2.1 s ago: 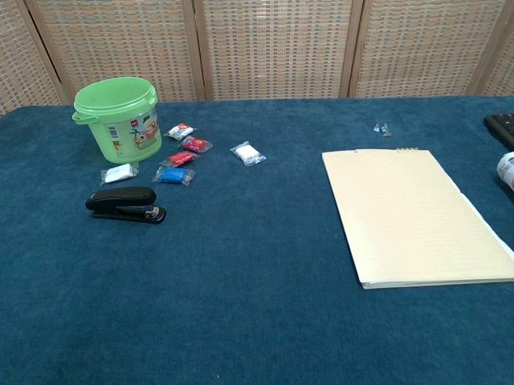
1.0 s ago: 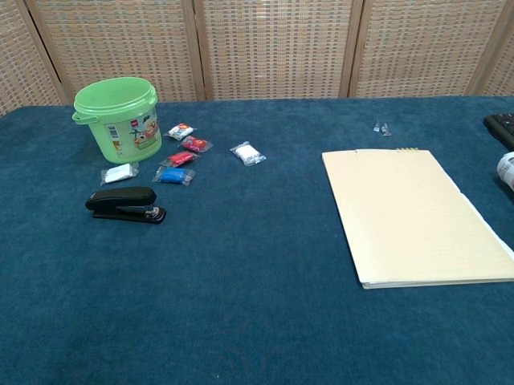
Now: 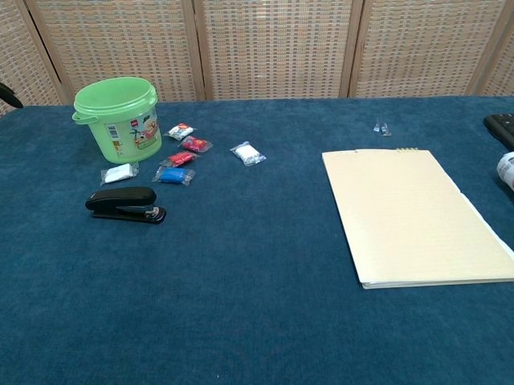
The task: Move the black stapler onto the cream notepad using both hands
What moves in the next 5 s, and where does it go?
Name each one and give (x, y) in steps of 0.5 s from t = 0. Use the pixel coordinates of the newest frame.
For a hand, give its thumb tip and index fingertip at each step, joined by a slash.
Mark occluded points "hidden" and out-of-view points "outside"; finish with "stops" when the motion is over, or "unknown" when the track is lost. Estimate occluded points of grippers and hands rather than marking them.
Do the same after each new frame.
black stapler: (125, 205) (125, 205) (125, 205) (126, 204) (134, 193) (169, 167) (239, 149) (297, 173) (296, 199) stops
left robot hand: (0, 154)/(22, 107) (56, 187)/(76, 152) (88, 199)/(103, 172) (115, 206)/(126, 182) (134, 196)/(141, 178) (173, 172)/(177, 151) (241, 158)/(249, 133) (300, 180)/(308, 156) (298, 203)/(307, 182) (291, 206)/(313, 151) (214, 166)/(243, 87)

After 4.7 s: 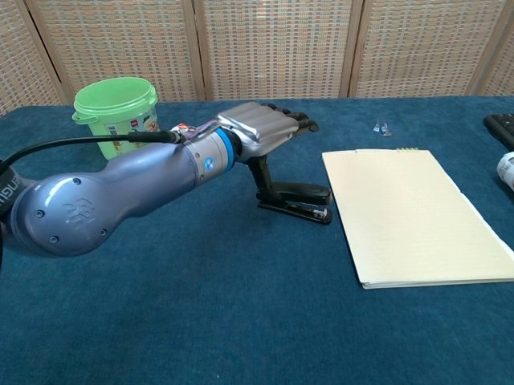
black stapler: (295, 201) (295, 201) (295, 201) (295, 201) (295, 201) (295, 201) (295, 201) (295, 201) (295, 201) (297, 203) (314, 192)
left robot hand: (288, 205)/(316, 129) (165, 140)/(194, 59) (30, 138)/(43, 44) outside outside outside outside outside outside outside outside
right robot hand: outside outside outside outside (410, 168)/(385, 103) (322, 185)/(304, 131) (301, 202)/(292, 153) (307, 216)/(300, 173) (300, 219)/(293, 181) (304, 215)/(304, 187) (321, 203)/(320, 177)

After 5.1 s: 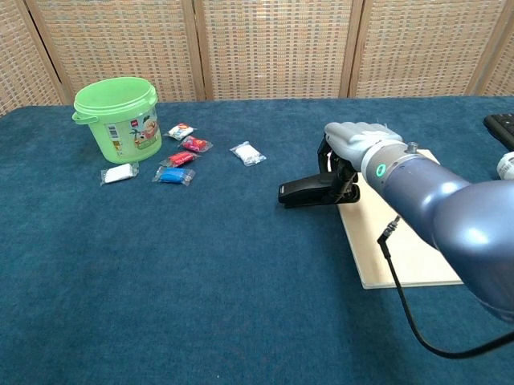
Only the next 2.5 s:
black stapler: (319, 189) (368, 178) (402, 181) (410, 191) stops
right robot hand: (324, 200)/(324, 174) (369, 188)/(375, 163) (399, 189)/(411, 165) (411, 204)/(423, 177) (417, 212)/(419, 172) (449, 190)/(445, 117)

